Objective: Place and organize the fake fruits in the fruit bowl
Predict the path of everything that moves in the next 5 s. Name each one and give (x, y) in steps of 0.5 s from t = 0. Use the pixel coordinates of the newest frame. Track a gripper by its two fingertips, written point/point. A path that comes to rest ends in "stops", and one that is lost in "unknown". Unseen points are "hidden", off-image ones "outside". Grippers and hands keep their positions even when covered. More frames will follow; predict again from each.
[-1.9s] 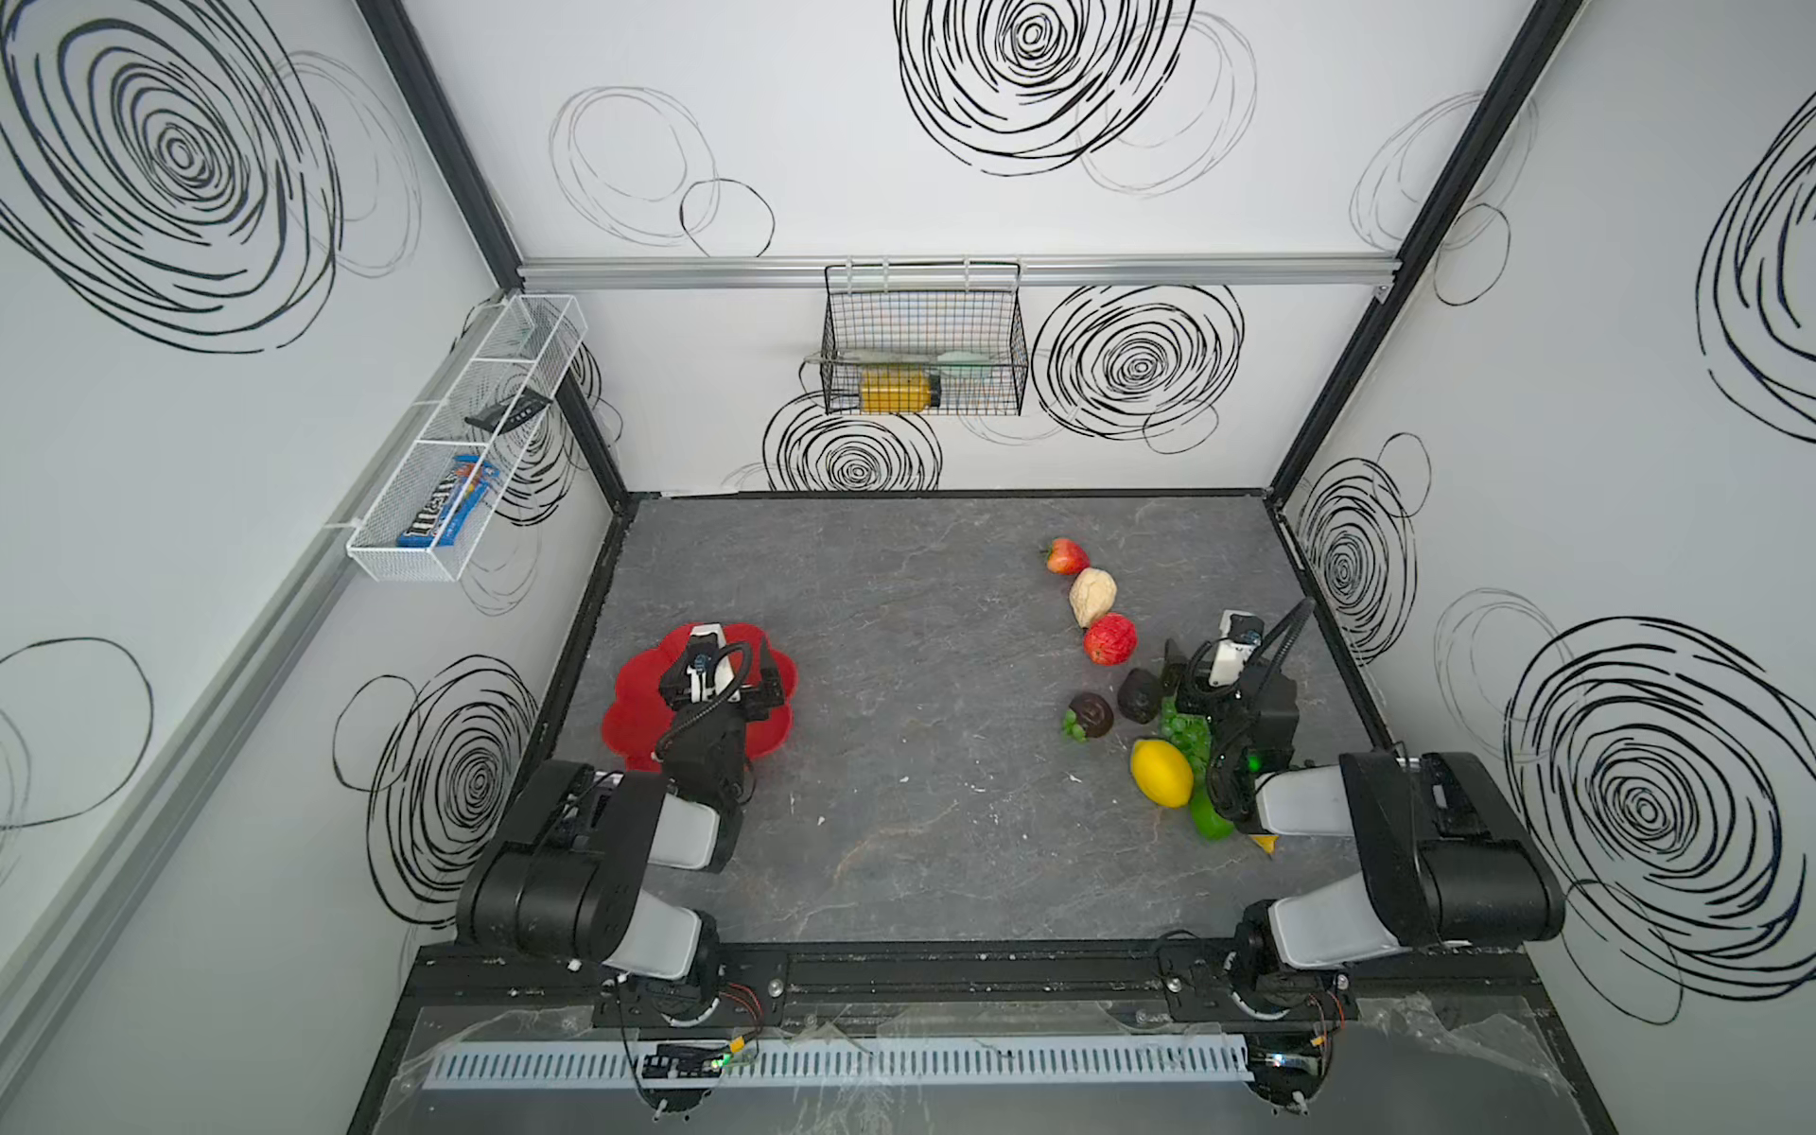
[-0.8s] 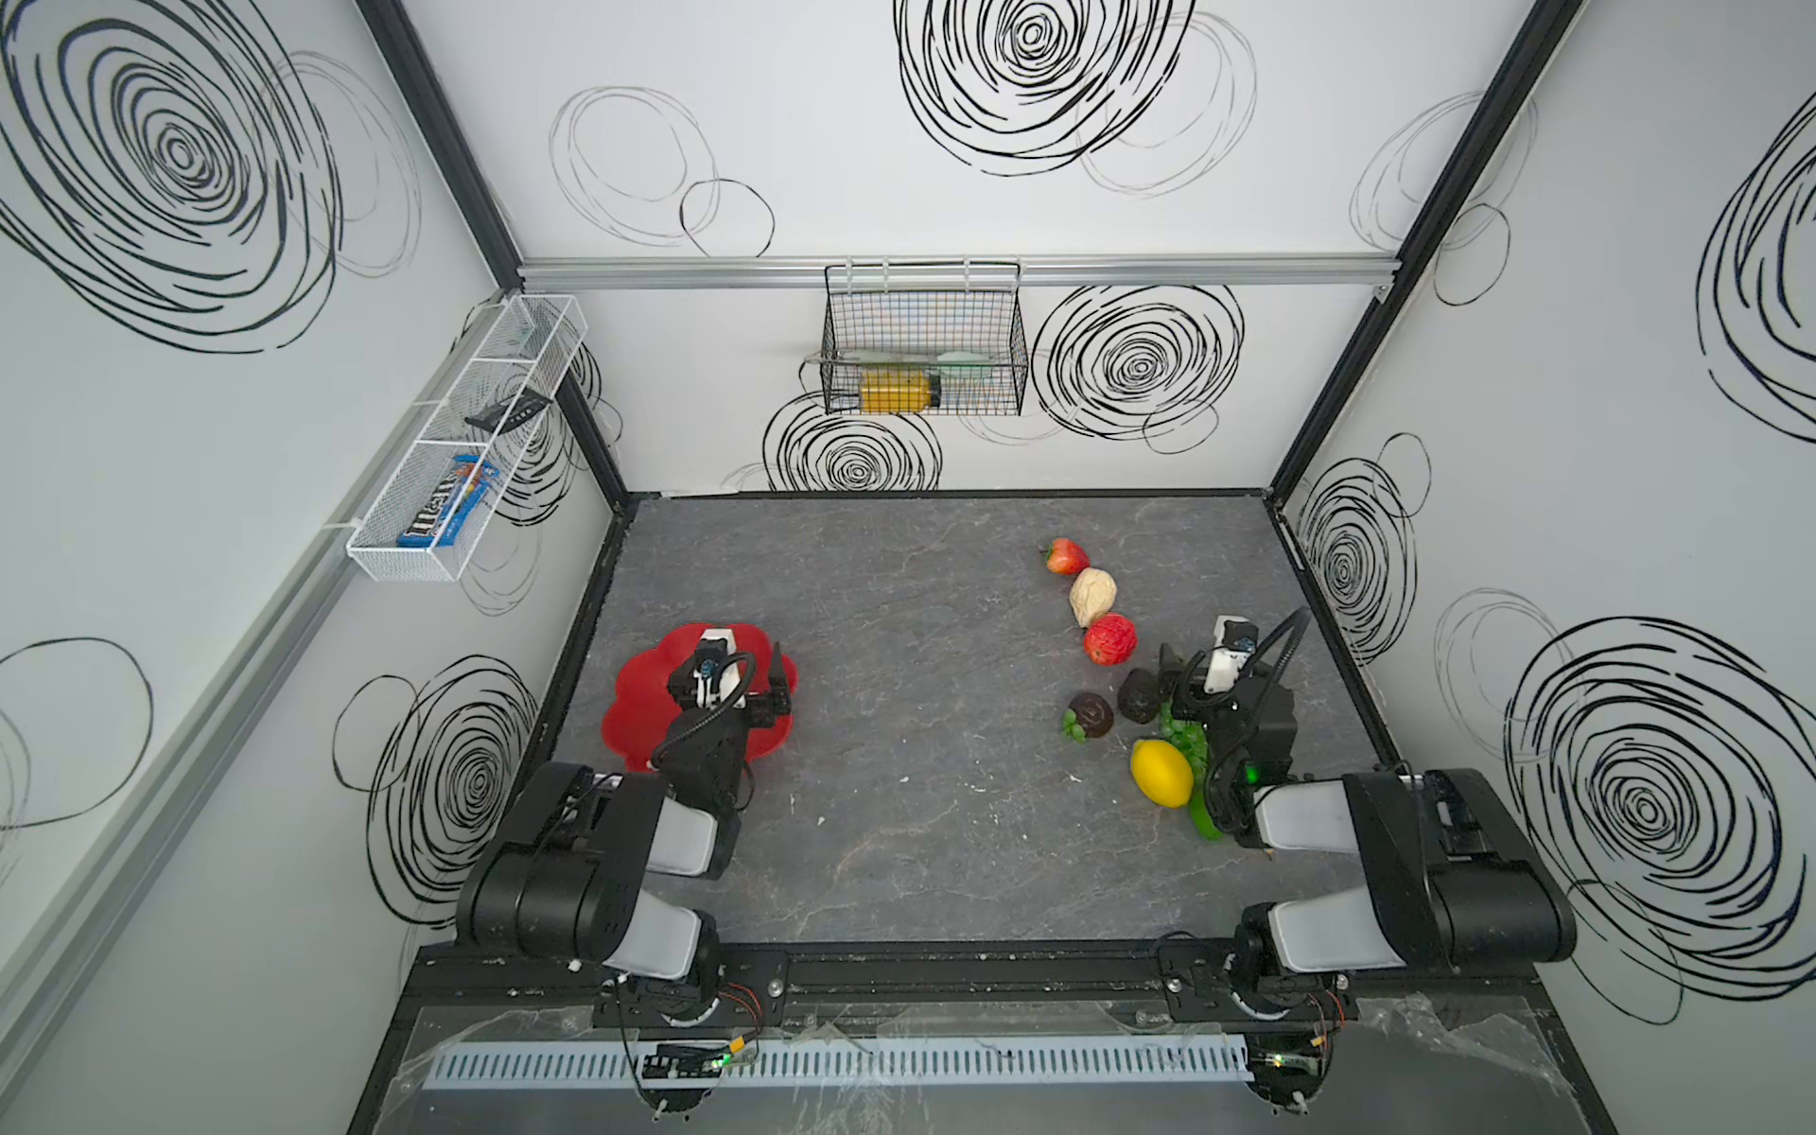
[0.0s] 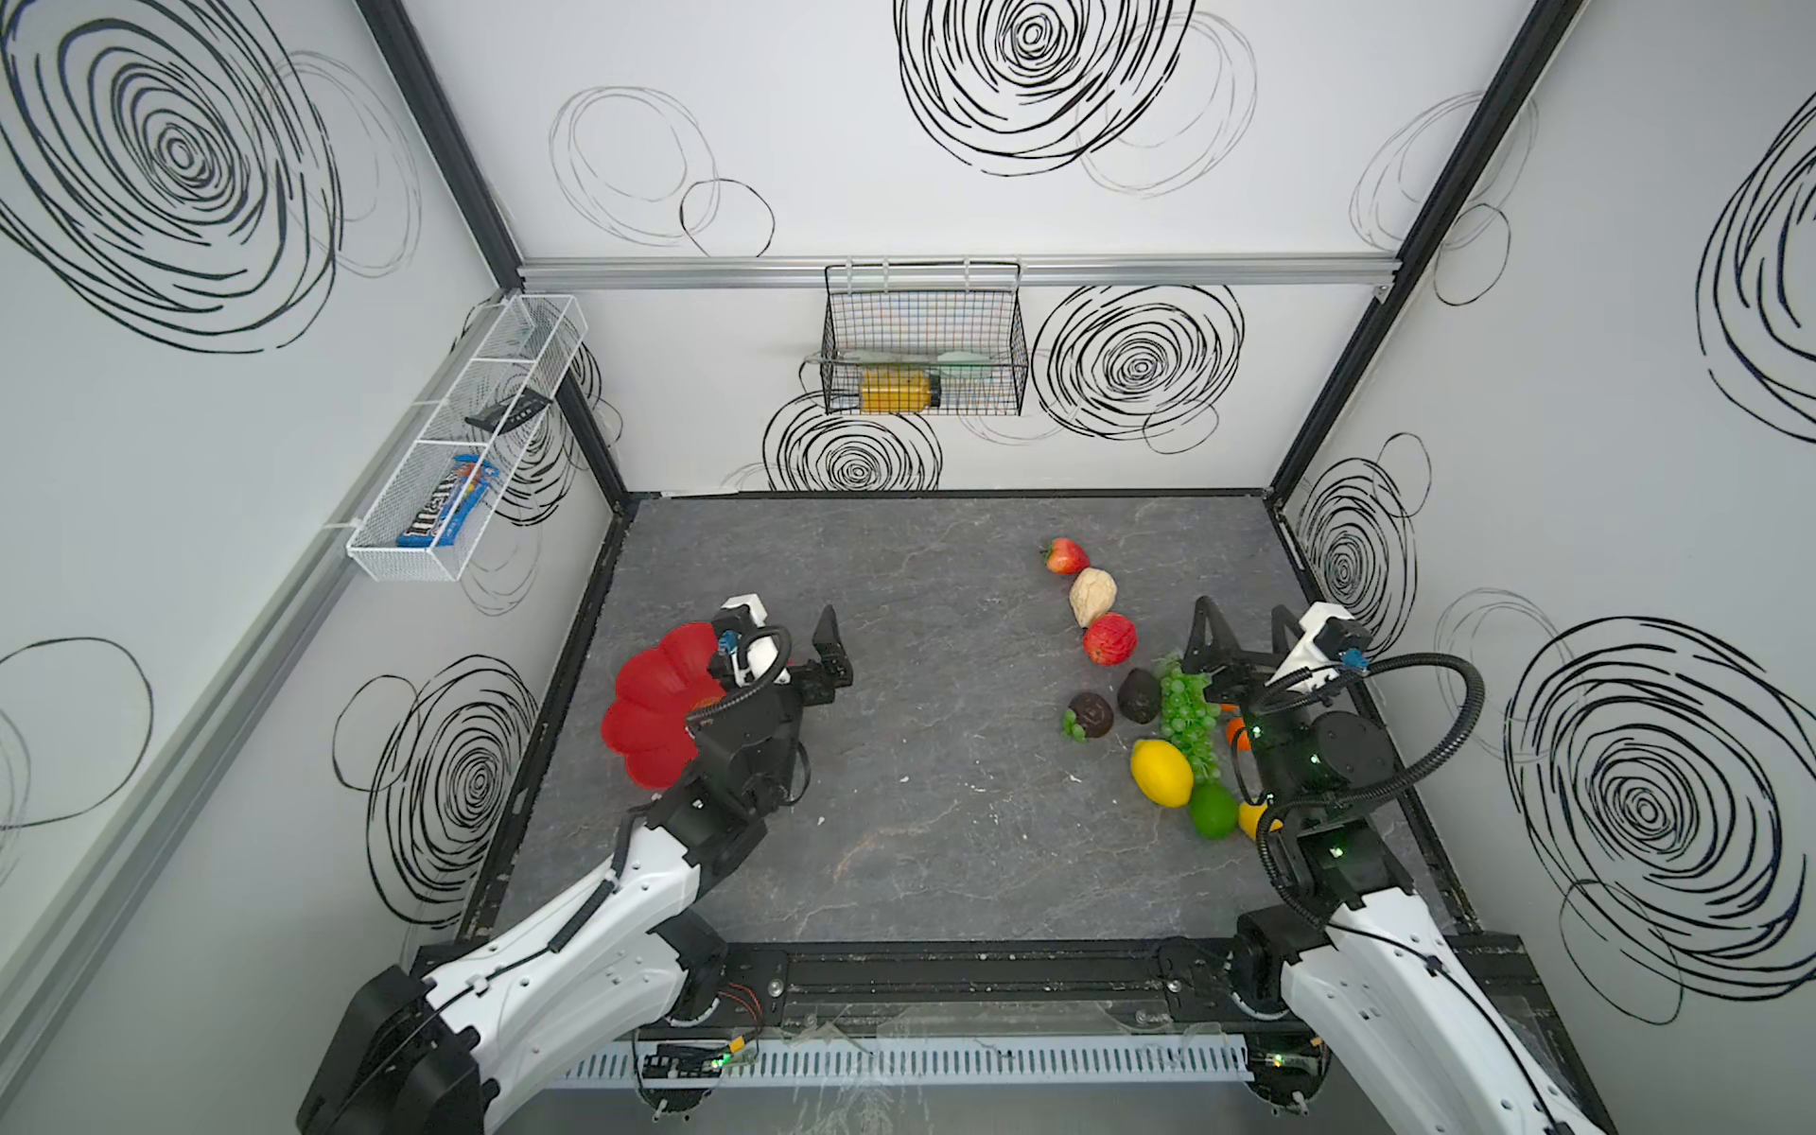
red flower-shaped bowl: (698, 707) (698, 707) (698, 707) (707, 708) (749, 699) (861, 687) (935, 699) (955, 706) stops
robot's left gripper: (756, 622)/(829, 609) (770, 682)/(841, 666) (759, 710)/(826, 701) (788, 711)/(817, 708) (814, 710)/(823, 710) (937, 717)/(946, 719) (1020, 741)/(1034, 746) (994, 726)/(1036, 739) (788, 722)/(844, 719) (774, 728)/(839, 727) (771, 729)/(843, 728)
robot's right gripper: (1201, 599)/(1273, 608) (1161, 672)/(1215, 683) (1146, 678)/(1199, 687) (1146, 679)/(1197, 689) (1150, 677)/(1202, 689) (1162, 673)/(1214, 688) (1167, 674)/(1221, 691) (1168, 675)/(1223, 695) (1174, 643)/(1236, 671) (1098, 630)/(1157, 656) (1084, 624)/(1140, 655)

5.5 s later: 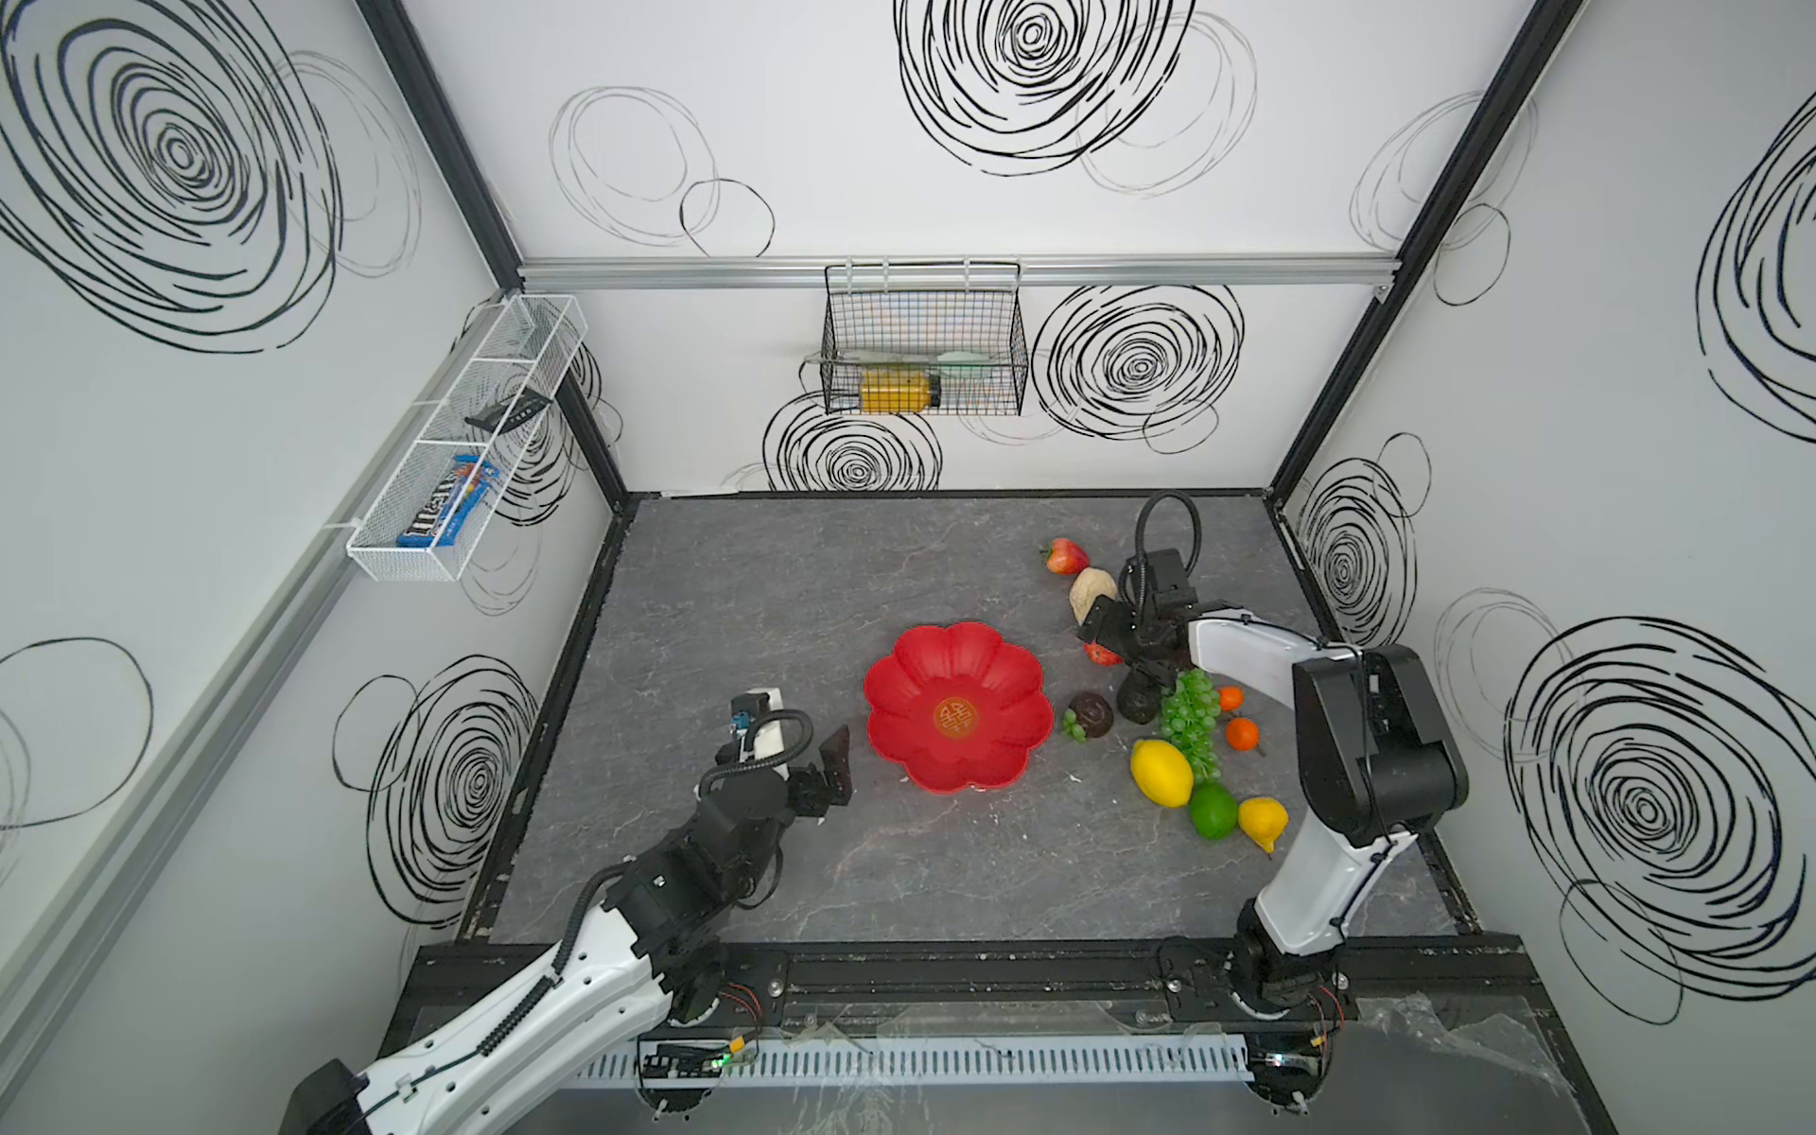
red apple: (1109, 638) (1103, 646) (1097, 653) (1082, 674) (1033, 741) (1007, 760) (993, 756) (967, 722) hidden hidden hidden
robot's left gripper: (773, 731)/(845, 730) (774, 730)/(845, 729) (780, 731)/(851, 731) (848, 739)/(907, 742) (923, 731)/(976, 746) (961, 753)/(1015, 774) (977, 757)/(1016, 773) (970, 745)/(1006, 759) (926, 693)/(968, 700) (933, 697)/(973, 704) (939, 702)/(981, 710)
robot's right gripper: (1087, 626)/(1143, 659) (1088, 629)/(1135, 656) (1098, 619)/(1142, 641) (1054, 681)/(1096, 673) (1002, 764)/(1034, 724) (978, 786)/(1009, 737) (973, 792)/(1004, 743) (972, 781)/(1023, 719) (1069, 716)/(1133, 692) (1091, 704)/(1154, 691) (1089, 705)/(1152, 691)

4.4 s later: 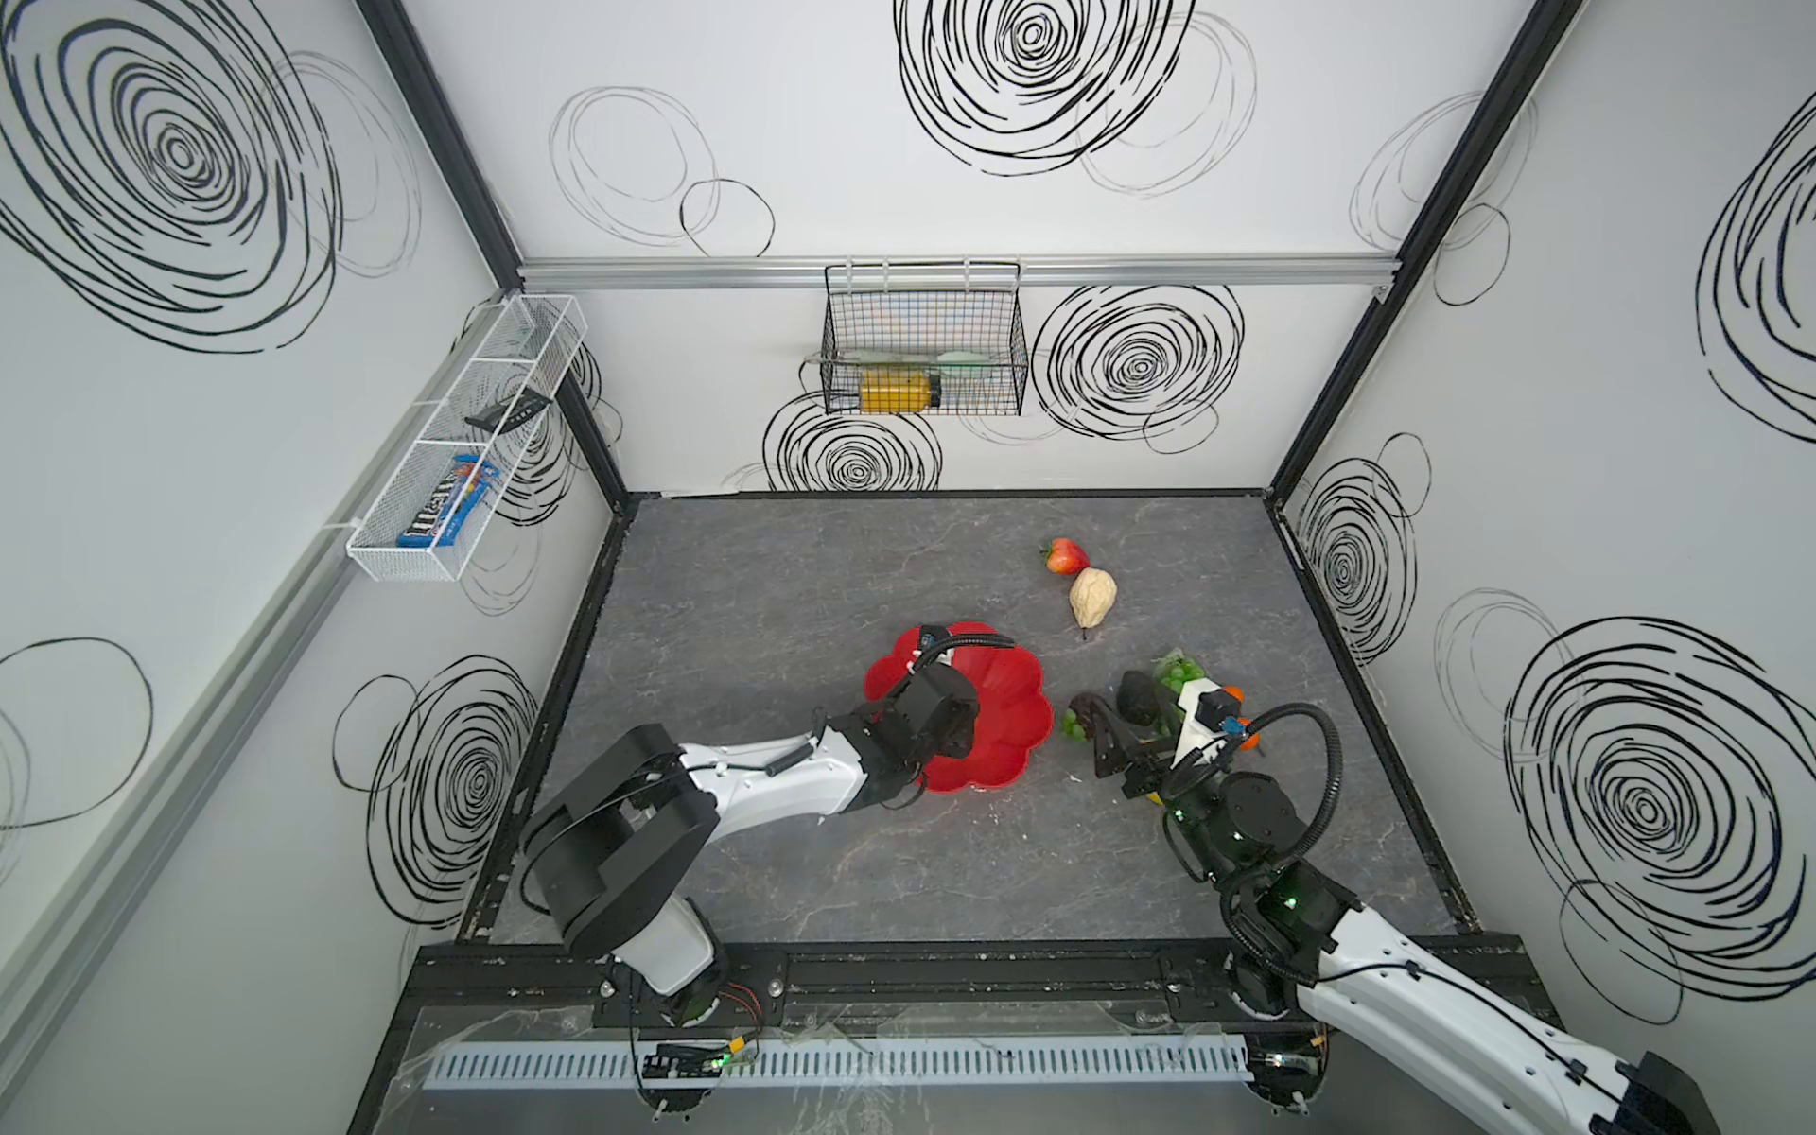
beige pear: (1093, 596) (1093, 596) (1093, 596) (1093, 596) (1093, 596) (1093, 596) (1093, 596) (1091, 597) (1093, 603) (1118, 602) (1070, 639)
robot's left gripper: (929, 697)/(970, 703) (940, 702)/(981, 710) (934, 704)/(982, 713) (931, 701)/(993, 712) (937, 686)/(1007, 703) (843, 710)/(914, 724) (796, 712)/(867, 721) (800, 714)/(870, 724) (801, 714)/(872, 724) (829, 714)/(895, 732) (921, 705)/(983, 751)
robot's right gripper: (1091, 703)/(1155, 690) (1089, 705)/(1152, 691) (1087, 706)/(1150, 693) (1087, 706)/(1150, 693) (1087, 706)/(1150, 694) (1093, 607)/(1159, 617) (1077, 577)/(1132, 596) (1066, 576)/(1120, 597) (1072, 583)/(1109, 599) (1101, 583)/(1130, 607) (1064, 613)/(1077, 645)

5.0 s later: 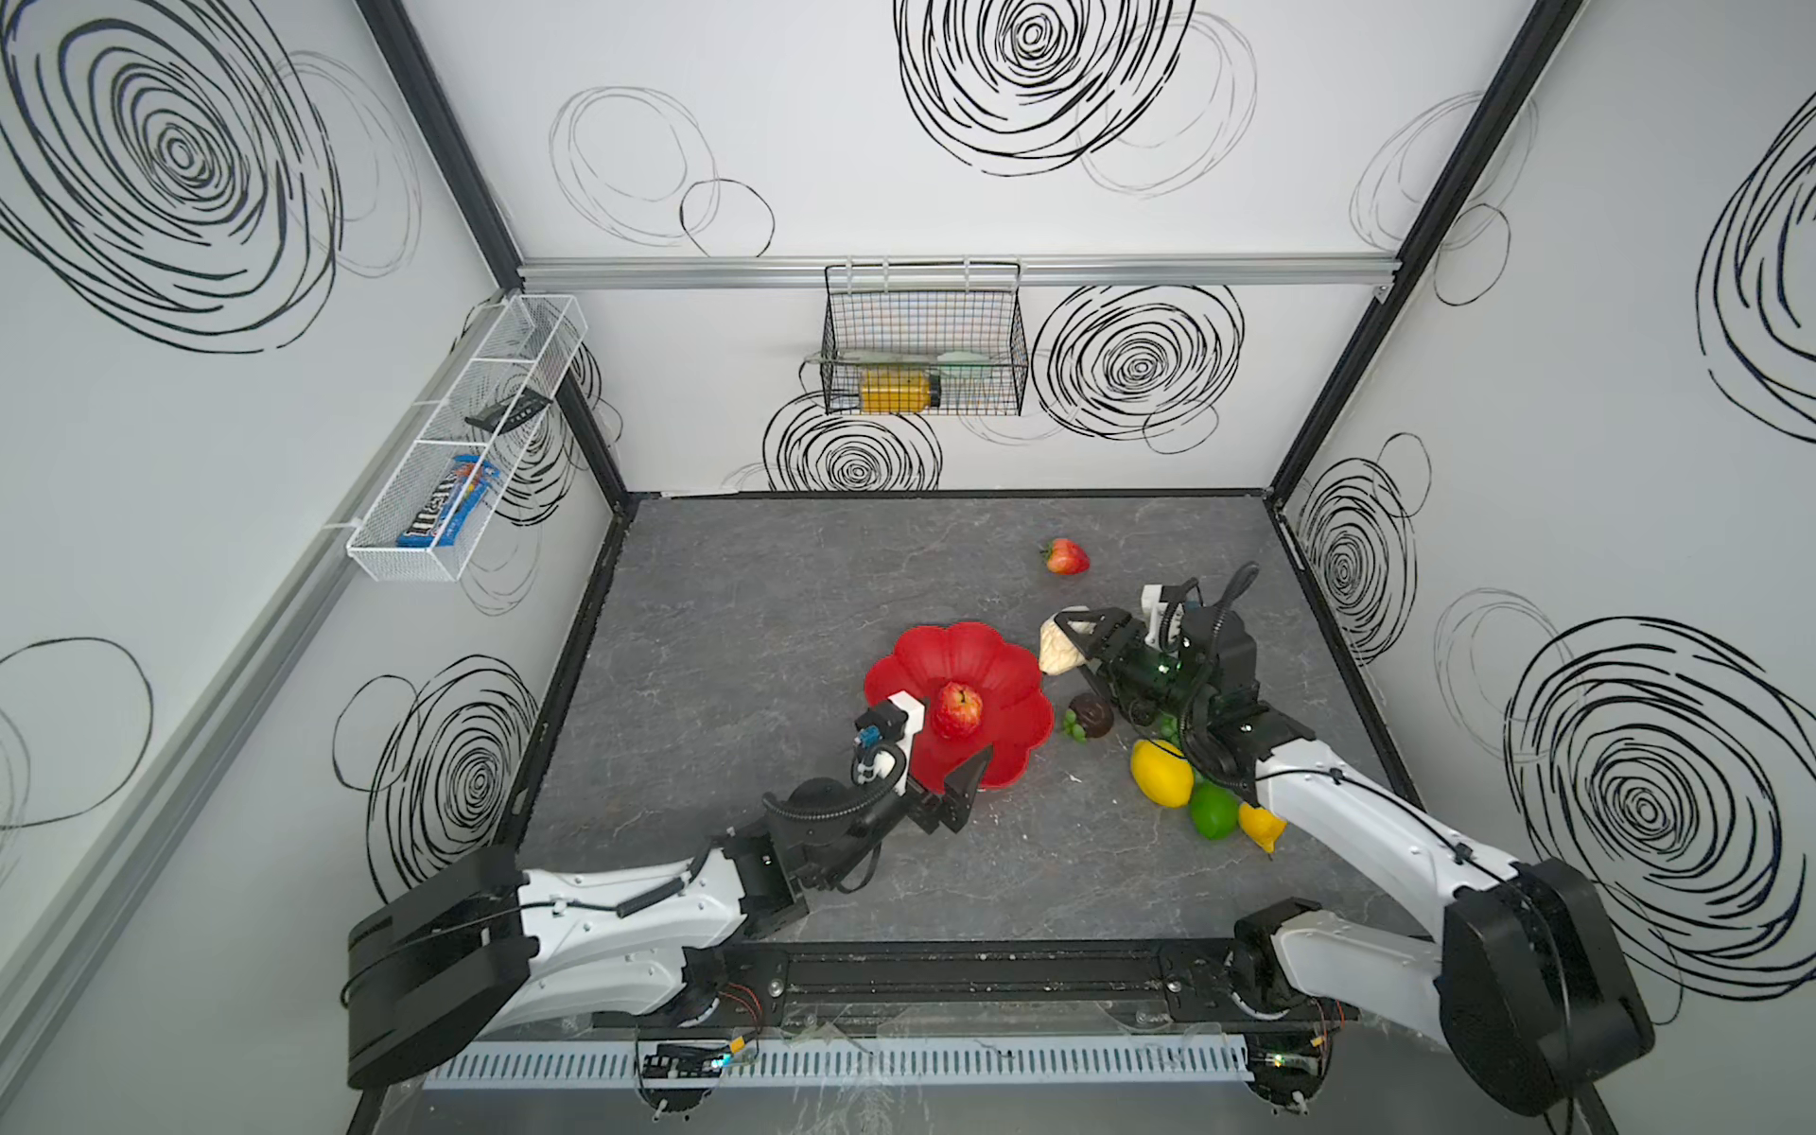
beige pear: (1067, 641) (1031, 677) (1012, 695) (1004, 701) (987, 697) (958, 708) hidden hidden hidden hidden hidden
robot's left gripper: (926, 701)/(989, 747) (974, 687)/(1039, 738) (977, 684)/(1039, 726) (984, 681)/(1032, 712) (974, 683)/(1019, 713) (931, 690)/(977, 716) (911, 726)/(952, 750) (918, 738)/(958, 762) stops
robot's right gripper: (1060, 616)/(1071, 648) (1022, 658)/(1027, 689) (1004, 672)/(1009, 701) (997, 680)/(1002, 709) (1010, 671)/(1028, 709) (1131, 644)/(1182, 667) (1141, 703)/(1199, 721) stops

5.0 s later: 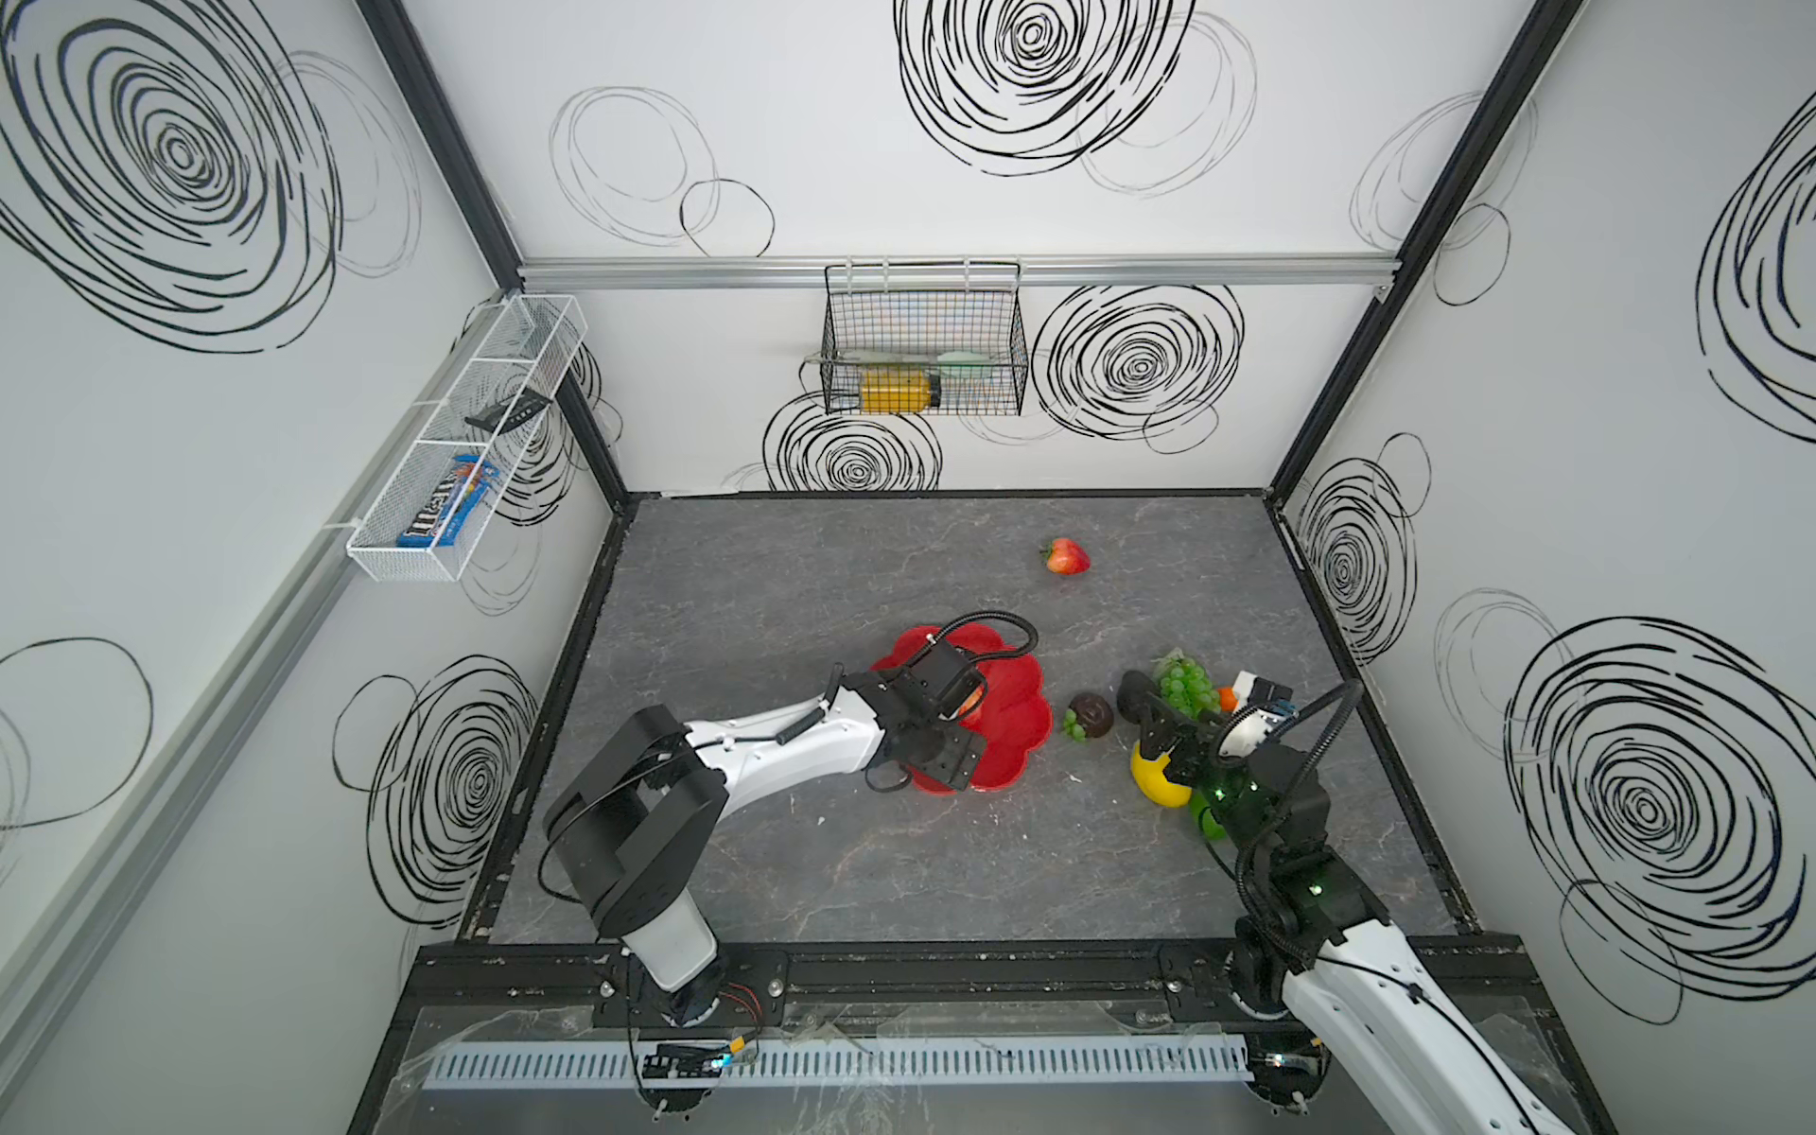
large yellow lemon: (1161, 772) (1161, 772) (1161, 772) (1146, 777) (1144, 780) (1135, 777) (1092, 766) (1050, 754) (1031, 753) (1021, 756) (1016, 758)
robot's left gripper: (913, 731)/(970, 761) (911, 707)/(975, 738) (839, 712)/(905, 728) (812, 728)/(877, 743) (811, 723)/(876, 739) (815, 722)/(879, 739) (876, 740)/(929, 779) (964, 740)/(1034, 799) (982, 741)/(1053, 794) (992, 736)/(1054, 778) (999, 736)/(1055, 773)
robot's right gripper: (1144, 697)/(1200, 713) (1138, 698)/(1197, 716) (1121, 725)/(1184, 749) (1105, 751)/(1172, 772) (1108, 758)/(1165, 776) (1106, 755)/(1147, 769) (1095, 712)/(1117, 731) (1038, 722)/(1048, 744) (1022, 722)/(1028, 743) (1008, 730)/(1016, 751) (1006, 730)/(1013, 751)

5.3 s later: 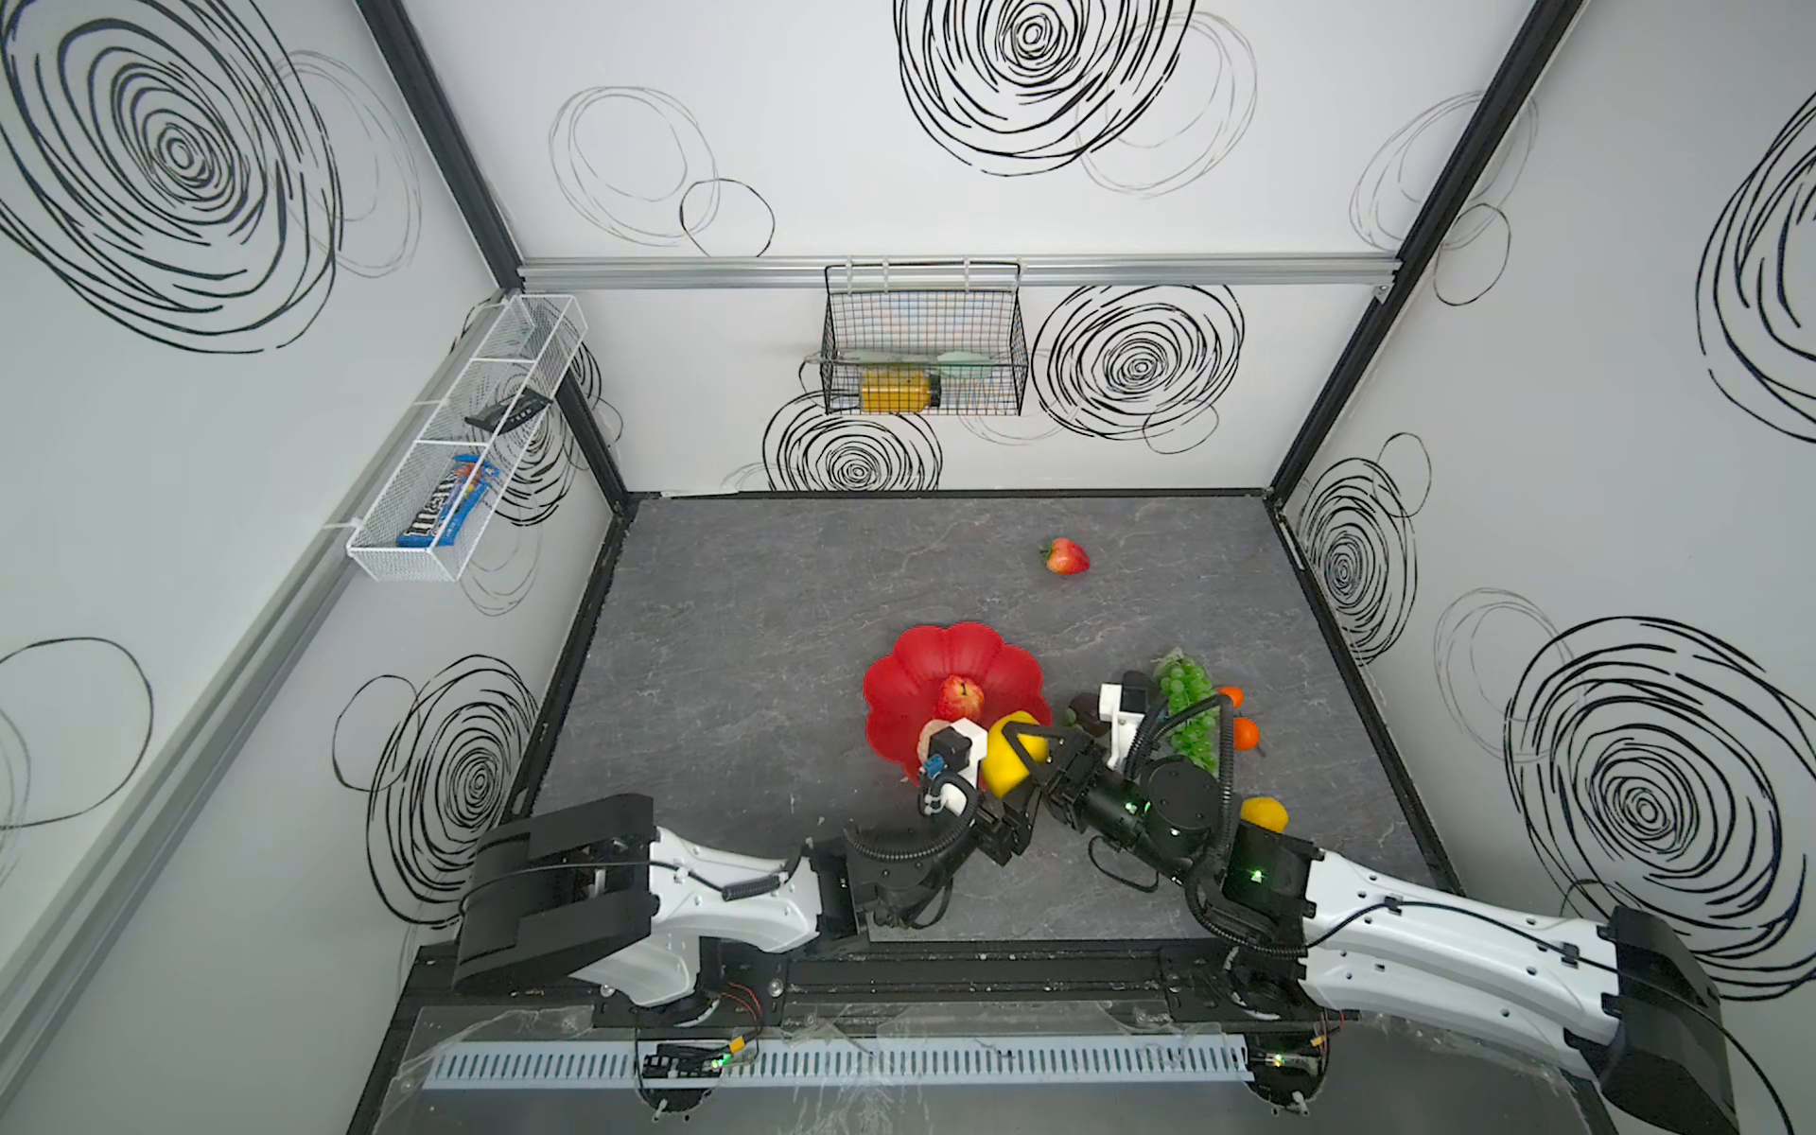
large yellow lemon: (1016, 758) (990, 745) (908, 697) (896, 707) (894, 707) hidden hidden hidden hidden hidden hidden
robot's left gripper: (1001, 737)/(1051, 769) (986, 730)/(1032, 759) (880, 686)/(927, 700) (885, 708)/(929, 718) stops
robot's right gripper: (1005, 730)/(1013, 750) (1021, 713)/(1044, 743) (1129, 689)/(1179, 710) (1105, 740)/(1161, 741) stops

